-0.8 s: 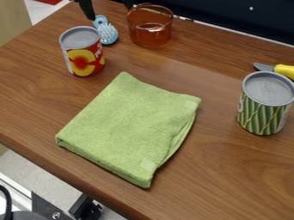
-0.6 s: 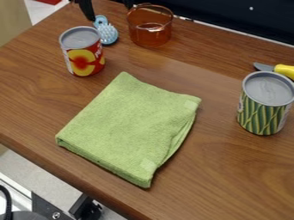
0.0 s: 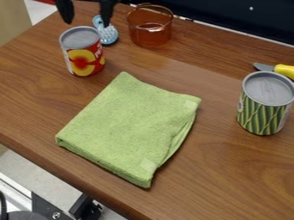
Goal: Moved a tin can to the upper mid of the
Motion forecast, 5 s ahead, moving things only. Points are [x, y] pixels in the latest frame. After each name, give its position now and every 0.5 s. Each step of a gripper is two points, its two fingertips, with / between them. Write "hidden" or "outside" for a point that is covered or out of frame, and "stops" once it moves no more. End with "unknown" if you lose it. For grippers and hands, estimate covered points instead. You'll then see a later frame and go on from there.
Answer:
red peach can: [82, 51] [82, 51] [82, 51] [82, 51] [85, 51] [90, 52] [98, 51] [107, 50] [119, 49] [132, 48] [144, 49]
black robot gripper: [68, 23]/[106, 26] [40, 21]/[67, 30] [25, 25]/[45, 38] [32, 36]/[50, 54] [42, 44]/[56, 63] [54, 49]/[65, 69] [64, 49]/[75, 69] [74, 48]/[86, 68] [86, 49]/[100, 68] [98, 51]/[113, 69] [111, 56]/[126, 73]

